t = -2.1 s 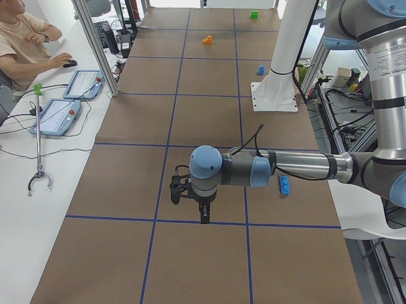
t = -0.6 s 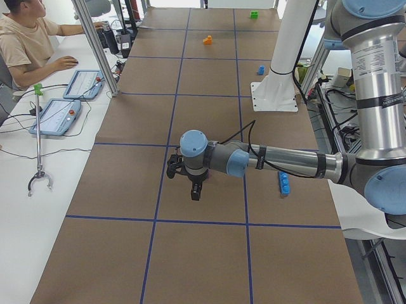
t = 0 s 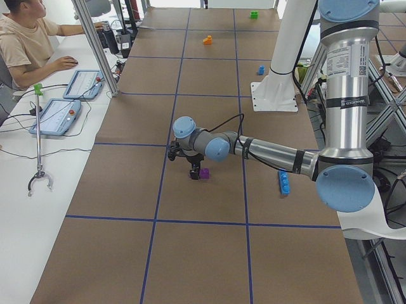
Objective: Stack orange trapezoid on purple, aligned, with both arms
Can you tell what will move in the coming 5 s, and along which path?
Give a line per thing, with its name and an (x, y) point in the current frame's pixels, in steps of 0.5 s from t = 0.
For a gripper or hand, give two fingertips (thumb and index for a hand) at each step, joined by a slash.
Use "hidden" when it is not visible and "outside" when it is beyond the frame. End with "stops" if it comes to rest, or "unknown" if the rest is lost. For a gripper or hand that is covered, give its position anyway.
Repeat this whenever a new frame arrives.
purple trapezoid block: (199, 174) (199, 174) (199, 170) (199, 164) (202, 137) (205, 104) (204, 93) (203, 89) (203, 91) stops
robot's left gripper: (199, 178)/(202, 161) (198, 177)/(202, 162) (203, 180)/(205, 167) (206, 175)/(206, 169) (204, 140)/(204, 134) (212, 103)/(213, 99) (209, 90)/(210, 86) (209, 91)/(210, 88) (209, 94)/(209, 90) stops

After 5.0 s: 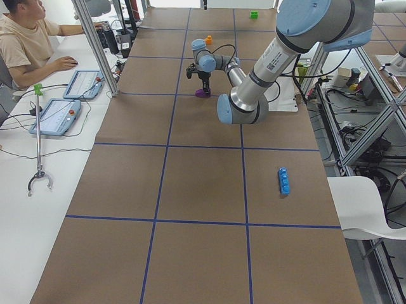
orange trapezoid block: (207, 40) (207, 40) hidden hidden hidden hidden hidden hidden hidden hidden (198, 44)
robot's left gripper: (208, 95)/(209, 92) (208, 95)/(208, 92) (207, 96)/(208, 91) (204, 92)/(205, 83) (202, 83)/(203, 73) (204, 84)/(204, 74) (204, 88)/(205, 77) (204, 88)/(204, 78) (204, 88)/(204, 78) (204, 87)/(204, 76) (209, 103)/(208, 91)
robot's right gripper: (206, 10)/(205, 6) (206, 10)/(205, 6) (206, 11)/(205, 6) (206, 13)/(205, 8) (204, 23)/(203, 18) (204, 34)/(204, 29) (208, 39)/(207, 34) (210, 43)/(209, 38) (210, 44)/(209, 41) (207, 42)/(207, 41) (201, 46)/(201, 44)

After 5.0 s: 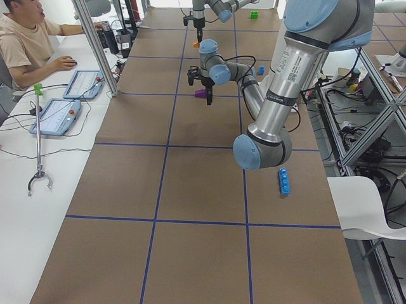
robot's left gripper: (209, 104)/(208, 93) (210, 113)/(208, 101) (209, 117)/(209, 105) stops
robot's right gripper: (201, 48)/(201, 46) (208, 69)/(209, 66) (209, 84)/(210, 81) (208, 87)/(209, 84) (208, 89)/(209, 86) stops

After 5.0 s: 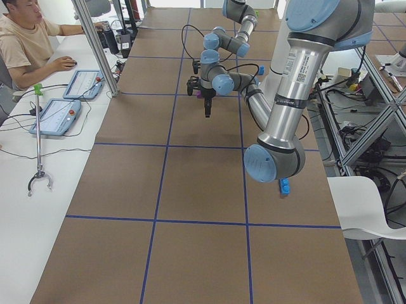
hand on the left: (70, 59)/(77, 61) (70, 59)/(77, 61) (70, 59)/(77, 61) (70, 59)/(77, 61) (70, 59)/(77, 61) (70, 59)/(77, 61) (70, 59)/(77, 61) (70, 59)/(77, 61) (69, 59)/(76, 61) (67, 57)/(73, 58) (62, 57)/(68, 58)
robot's left gripper: (207, 117)/(208, 105) (207, 116)/(207, 104) (207, 115)/(207, 103) (207, 115)/(207, 103) (207, 115)/(207, 103) (202, 115)/(204, 103) (185, 132)/(192, 119) (163, 178)/(173, 161) (162, 197)/(171, 177) (165, 200)/(173, 179) (172, 207)/(179, 186)
robot's right gripper: (210, 91)/(209, 88) (210, 91)/(209, 88) (211, 92)/(210, 89) (211, 93)/(210, 89) (210, 87)/(207, 78) (202, 56)/(202, 48) (194, 28)/(194, 21) (195, 8)/(195, 2) (200, 5)/outside (203, 4)/(202, 0) (204, 4)/outside

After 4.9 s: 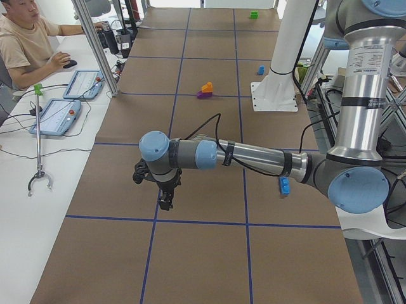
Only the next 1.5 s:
hand on the left: (65, 55)/(70, 56) (53, 65)/(58, 67) (41, 75)/(45, 78) (34, 80)/(39, 84)

